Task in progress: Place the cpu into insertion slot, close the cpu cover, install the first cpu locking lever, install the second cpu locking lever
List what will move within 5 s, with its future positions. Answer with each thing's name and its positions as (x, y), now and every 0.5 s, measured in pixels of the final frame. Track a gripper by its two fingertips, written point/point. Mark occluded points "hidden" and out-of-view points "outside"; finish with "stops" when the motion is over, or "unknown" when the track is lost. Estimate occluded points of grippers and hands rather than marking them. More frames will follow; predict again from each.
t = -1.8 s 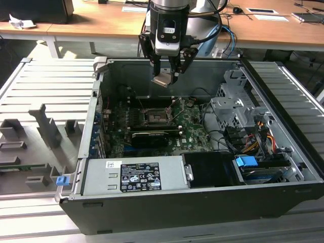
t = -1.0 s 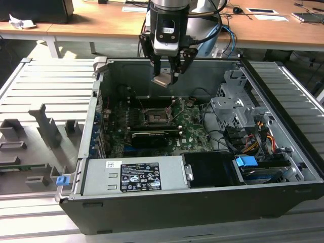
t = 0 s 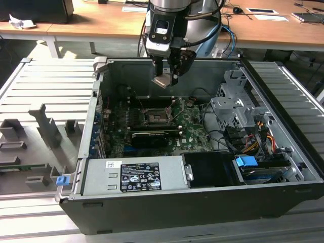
gripper: (172, 86)/(160, 78) (172, 88)/(160, 80) (172, 88)/(160, 80) (172, 89)/(160, 81) (172, 89)/(160, 81) (172, 90)/(160, 81) (172, 90)/(160, 82) (172, 91)/(160, 82) stops

